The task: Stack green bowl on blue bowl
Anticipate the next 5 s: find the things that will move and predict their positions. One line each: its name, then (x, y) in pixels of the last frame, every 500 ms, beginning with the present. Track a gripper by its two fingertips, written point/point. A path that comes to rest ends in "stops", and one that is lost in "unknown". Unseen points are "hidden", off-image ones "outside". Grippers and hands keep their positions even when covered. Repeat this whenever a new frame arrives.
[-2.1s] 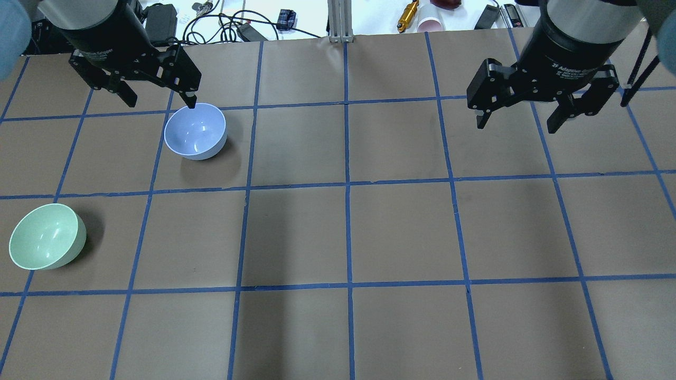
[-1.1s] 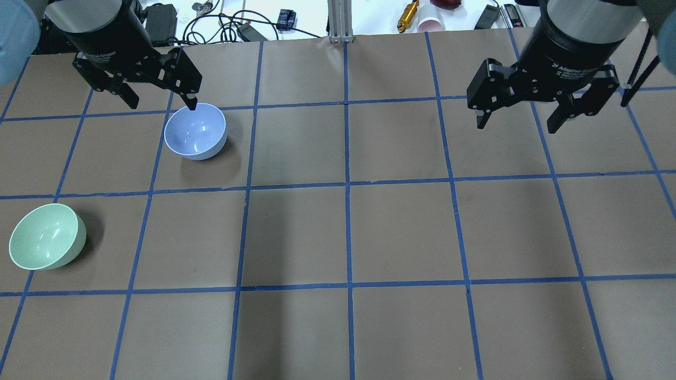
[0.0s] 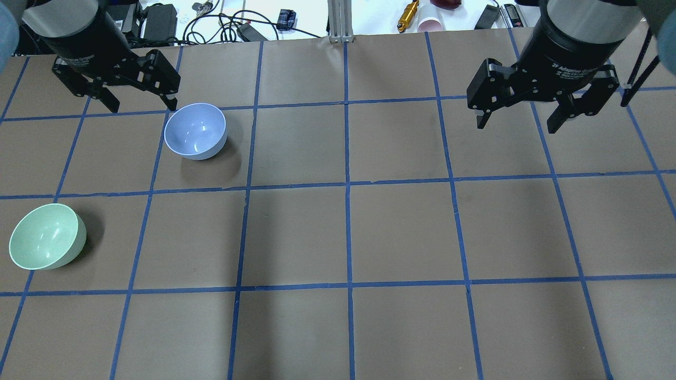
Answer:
left gripper: (115, 111)/(173, 110) (54, 118)/(110, 116) (0, 161)/(38, 158) (0, 207)/(17, 204) (0, 225)/(23, 222) (0, 242)/(30, 239) (0, 239)/(39, 236) (2, 239)/(45, 234) (6, 240)/(48, 236) (14, 242)/(49, 239) (26, 244)/(49, 242)

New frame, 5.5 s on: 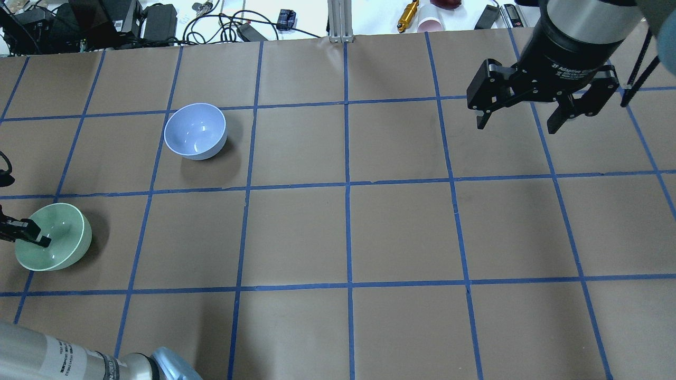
green bowl: (54, 236) (56, 236) (56, 230) (56, 209) (81, 165) (130, 124) (159, 113) (185, 103) (187, 110) (188, 117) (191, 123)
left gripper: (39, 246)/(49, 244) (40, 247)/(49, 245) (39, 240)/(49, 238) (40, 219)/(50, 217) (65, 177)/(74, 175) (112, 138)/(120, 137) (139, 127)/(147, 125) (165, 117)/(172, 115) (165, 123)/(172, 121) (162, 127)/(172, 126) (140, 124)/(169, 120)

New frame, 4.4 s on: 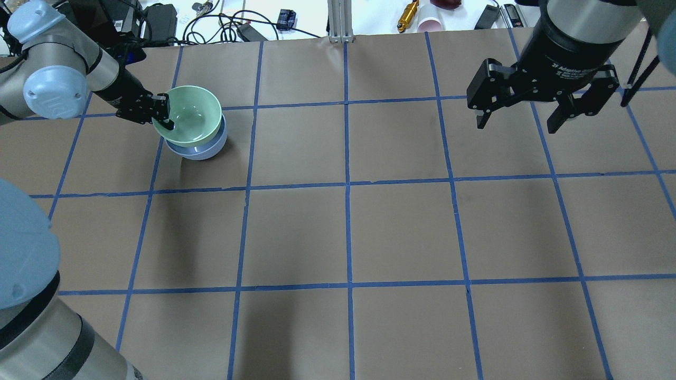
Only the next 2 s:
left gripper: (165, 128)/(172, 127) (143, 125)/(170, 121) (134, 114)/(177, 112) (153, 102)/(203, 107) (165, 102)/(220, 109)

